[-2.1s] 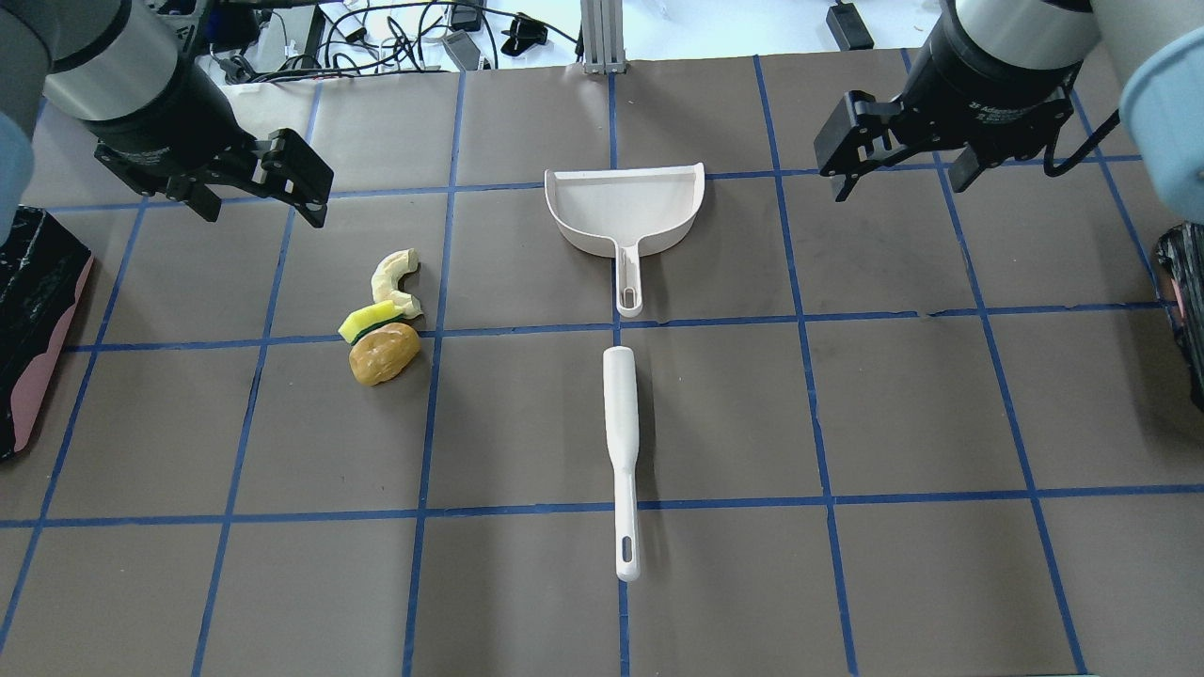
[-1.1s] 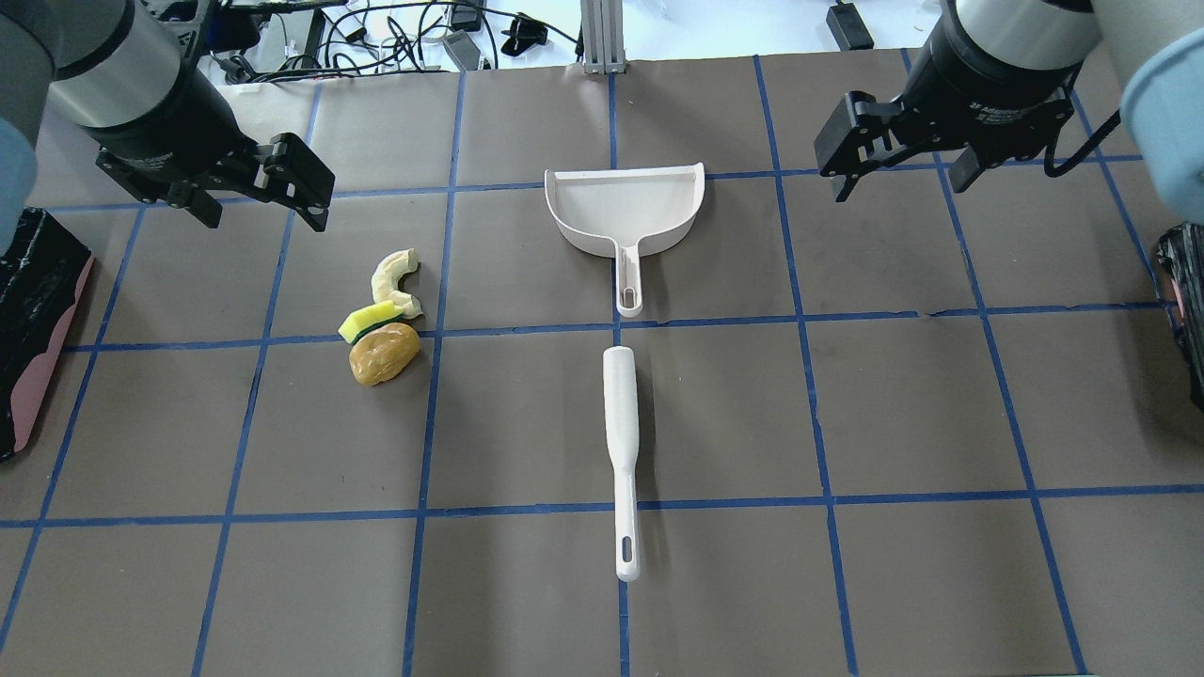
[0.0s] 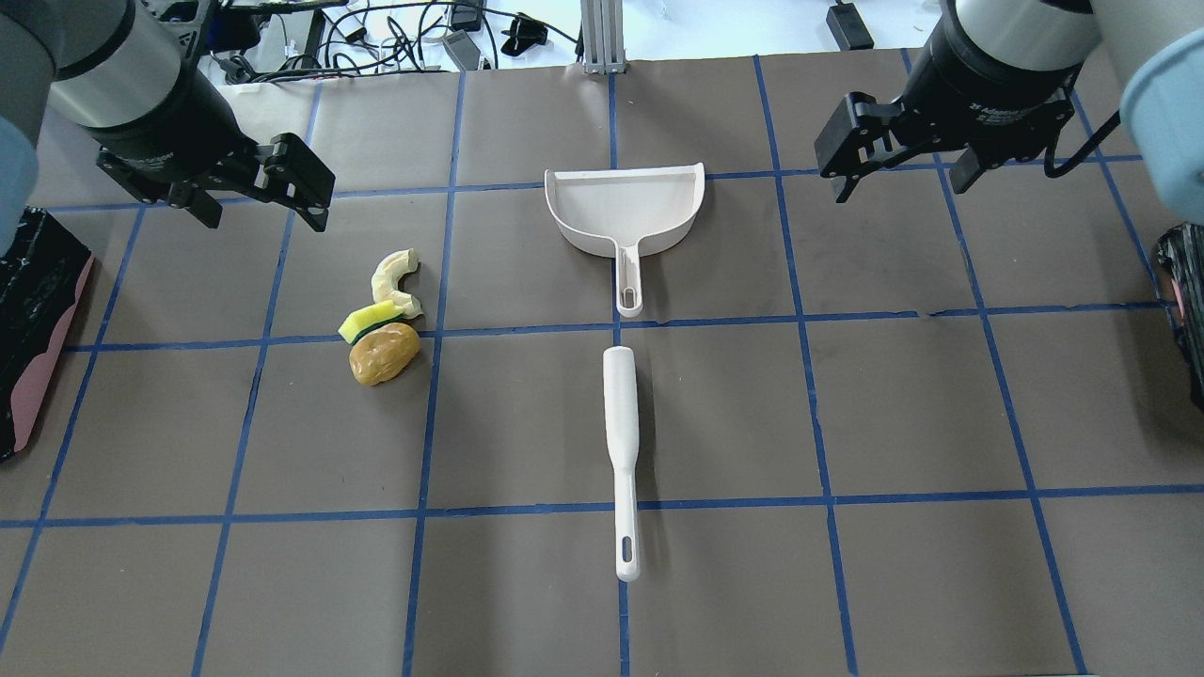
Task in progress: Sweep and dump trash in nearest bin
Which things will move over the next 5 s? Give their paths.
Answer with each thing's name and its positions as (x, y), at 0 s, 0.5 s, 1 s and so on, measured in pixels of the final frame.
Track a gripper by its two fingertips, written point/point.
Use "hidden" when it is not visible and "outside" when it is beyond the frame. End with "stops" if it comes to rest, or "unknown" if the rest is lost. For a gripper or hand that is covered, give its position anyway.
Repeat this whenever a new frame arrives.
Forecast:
white hand brush: (623, 453) (623, 453) (623, 453) (623, 453) (623, 453) (623, 453) (623, 453) (623, 453) (623, 453) (632, 455) (661, 455)
robot's left gripper: (226, 219)/(323, 223) (228, 227)/(324, 228) (240, 228)/(334, 223) (274, 213)/(363, 203) (383, 184)/(463, 172) (468, 169)/(542, 157) (539, 189)/(609, 177) (578, 228)/(645, 223) (596, 267)/(657, 268) (603, 277)/(661, 280) (608, 290)/(646, 292)
robot's right gripper: (842, 191)/(951, 183) (837, 199)/(945, 192) (811, 271)/(907, 264) (713, 346)/(797, 333) (624, 428)/(698, 414) (576, 505)/(655, 488) (585, 534)/(662, 522) (590, 538)/(647, 530) (610, 539)/(632, 536) (615, 538)/(638, 538) (633, 533)/(655, 541)

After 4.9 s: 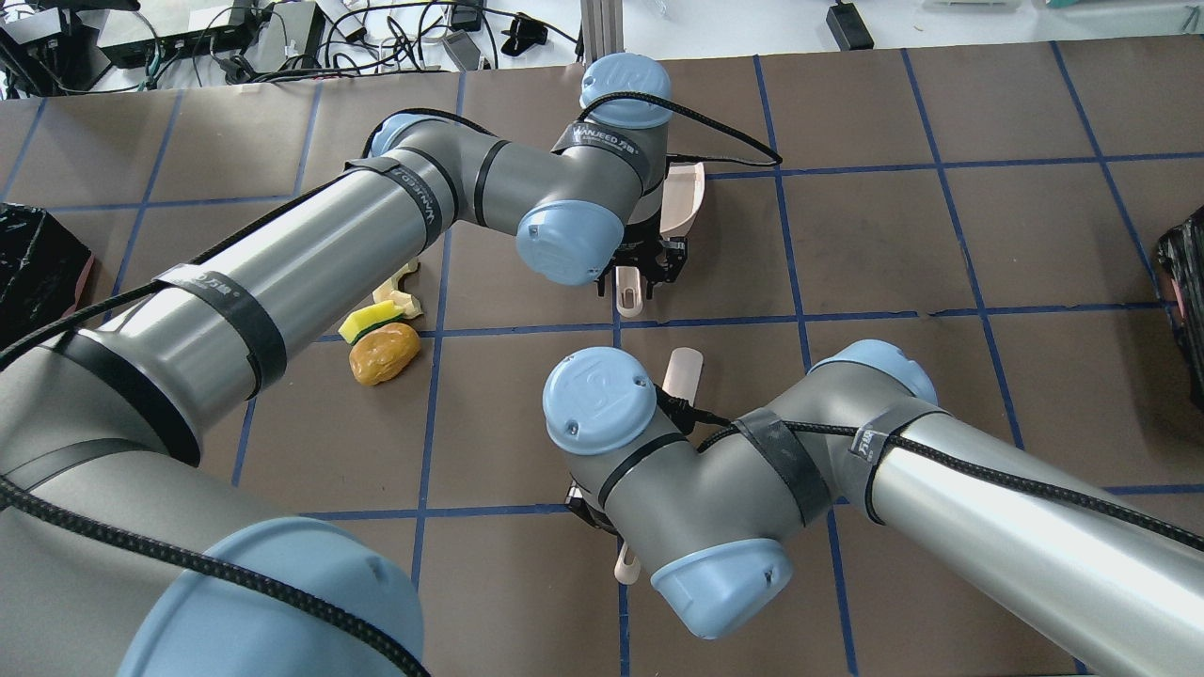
white dustpan: (625, 216) (630, 215) (622, 202) (572, 166) (476, 140) (426, 158) (368, 208) (305, 243) (240, 279) (235, 295) (247, 300)
white hand brush: (658, 455) (677, 453) (679, 453) (677, 453) (674, 452) (674, 449) (674, 449) (661, 441) (604, 414) (470, 414) (437, 426)
robot's left gripper: (606, 289)/(649, 292) (617, 291)/(640, 292) (609, 281)/(633, 282) (531, 242)/(555, 246) (400, 208)/(423, 217) (330, 214)/(348, 228) (240, 240)/(249, 258) (169, 251)/(169, 272) (112, 259)/(105, 282) (110, 275)/(102, 297) (129, 294)/(125, 315)
robot's right gripper: (630, 535)/(652, 541) (638, 527)/(659, 538) (637, 527)/(657, 538) (636, 527)/(656, 538) (633, 525)/(654, 536) (632, 522)/(652, 533) (633, 523)/(653, 534) (626, 514)/(646, 525) (566, 483)/(585, 494) (452, 469)/(469, 479) (394, 469)/(410, 480)

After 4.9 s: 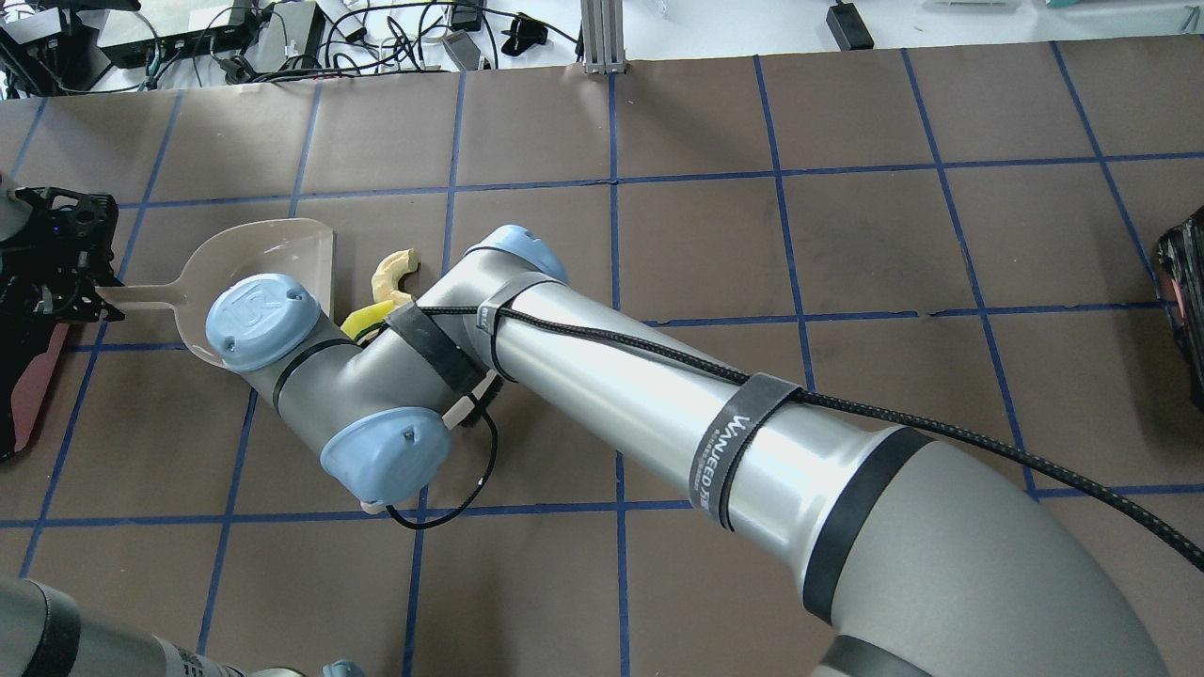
white dustpan: (245, 297) (263, 314) (279, 320) stops
white hand brush: (440, 427) (420, 418) (409, 406) (390, 389) (362, 368) (335, 346) (320, 335) (360, 326) (380, 321) (357, 317) (322, 326)
yellow-green sponge: (371, 322) (365, 320) hidden hidden hidden hidden (250, 323) (250, 323) (250, 323) (249, 323) (240, 325)
robot's left gripper: (125, 291)/(120, 312) (145, 310)/(141, 331) (160, 309)/(155, 330) stops
robot's right gripper: (400, 471)/(416, 482) (379, 460)/(394, 471) (371, 452)/(387, 462) (363, 439)/(379, 448) (336, 437)/(356, 442) (329, 429)/(351, 425) (346, 416)/(366, 405) (363, 406)/(385, 402) (356, 393)/(376, 397) (331, 379)/(350, 385) (329, 401)/(351, 398)

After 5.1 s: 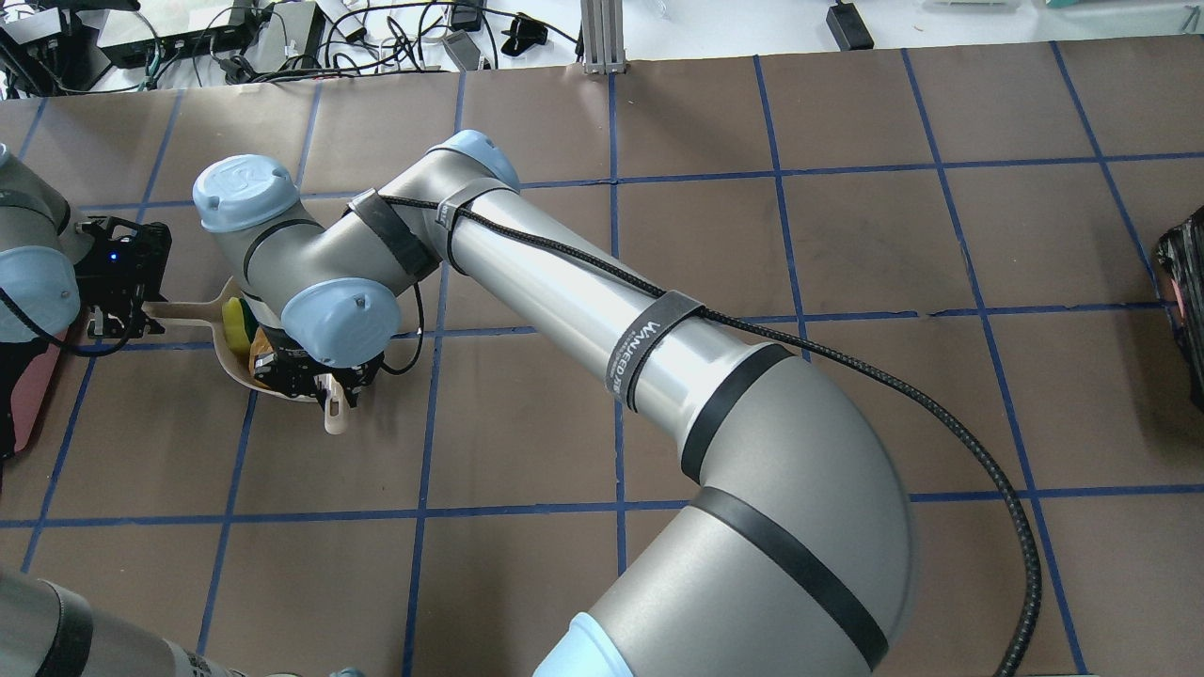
white dustpan: (284, 320) (281, 316) (274, 317) (236, 307) (148, 288) hidden hidden hidden hidden hidden hidden
white hand brush: (318, 327) (332, 317) (400, 307) (507, 320) (598, 398) (610, 419) (612, 432) (615, 446) (619, 452) (624, 458) (626, 461)
pale curved food piece: hidden hidden (295, 299) (266, 290) (178, 269) hidden hidden hidden hidden hidden hidden
yellow-green sponge: (239, 325) (241, 324) (238, 325) (200, 322) (106, 306) hidden hidden hidden hidden hidden hidden
brown bread roll: (275, 354) (273, 350) (270, 350) (235, 344) (145, 327) hidden hidden hidden hidden hidden hidden
robot's left gripper: (167, 304)/(162, 325) (164, 301)/(159, 322) (163, 303)/(158, 324) (127, 310)/(123, 331) (30, 303)/(26, 326) outside outside outside outside outside outside
robot's right gripper: (333, 402)/(354, 398) (361, 402)/(382, 394) (395, 393)/(418, 388) (498, 409)/(521, 407) (599, 483)/(622, 481) (608, 509)/(631, 511) (600, 525)/(624, 527) (601, 525)/(624, 527) (600, 525)/(623, 527) (590, 523)/(634, 527) (578, 508)/(656, 515)

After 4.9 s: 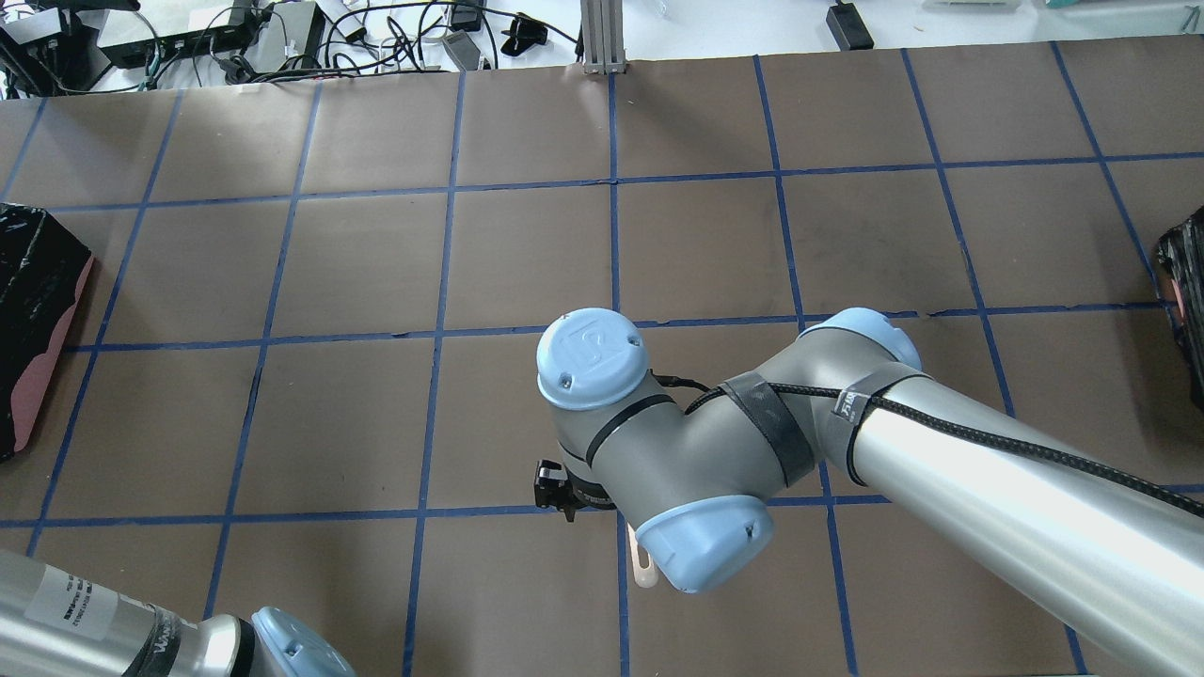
white dustpan: hidden hidden hidden hidden hidden (5, 223) (38, 165) (94, 127) (170, 99) (227, 94) (312, 101)
robot's left gripper: outside outside outside outside outside outside outside outside (64, 185)/(89, 196) (138, 182)/(165, 190) (244, 186)/(272, 190)
robot's right gripper: (576, 512)/(654, 520) (564, 448)/(648, 452) (530, 316)/(631, 319) (584, 257)/(693, 262) (792, 156)/(905, 154) (858, 132)/(975, 118) (845, 146)/(959, 136) (830, 162)/(941, 157) (824, 167)/(934, 163) stops

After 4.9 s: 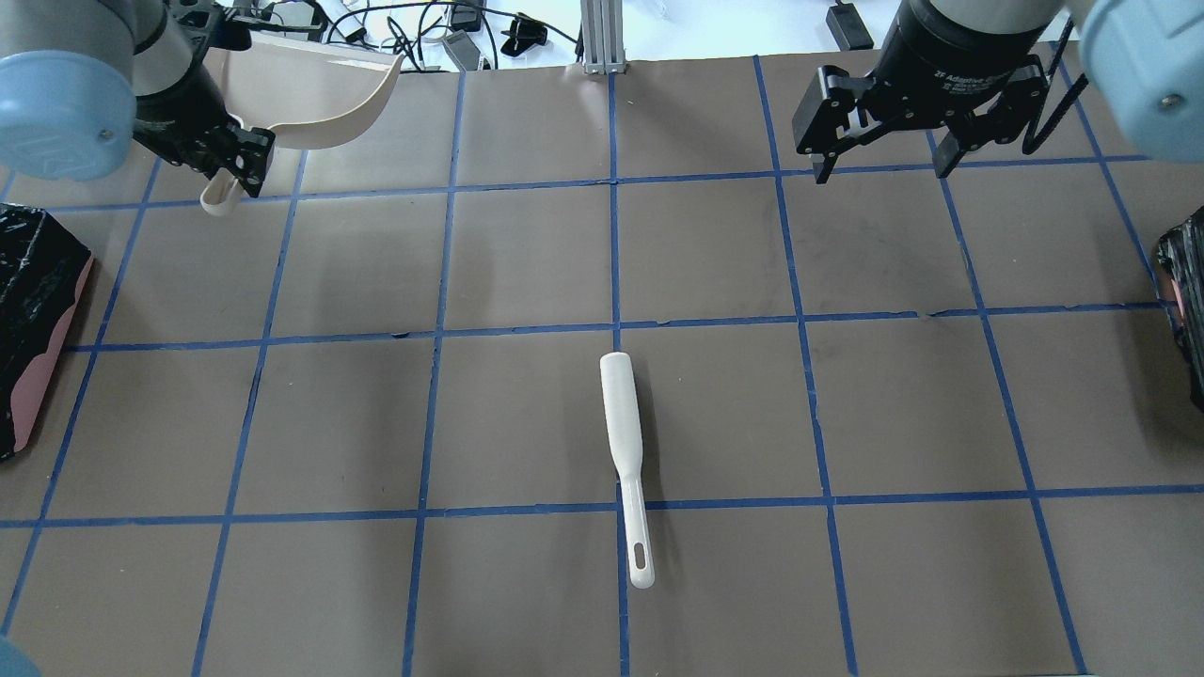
white dustpan: (297, 98) (392, 118) (464, 137) (533, 156) (595, 175) (614, 196) (616, 202) (610, 204) stops
robot's left gripper: (227, 182)/(256, 188) (332, 202)/(360, 206) (431, 215)/(457, 217) (508, 243)/(534, 245) (567, 254)/(592, 256) (596, 271)/(620, 273) (598, 276)/(622, 277) (594, 278)/(618, 278) (594, 277)/(622, 277) (576, 269)/(643, 269) (543, 229)/(616, 230)

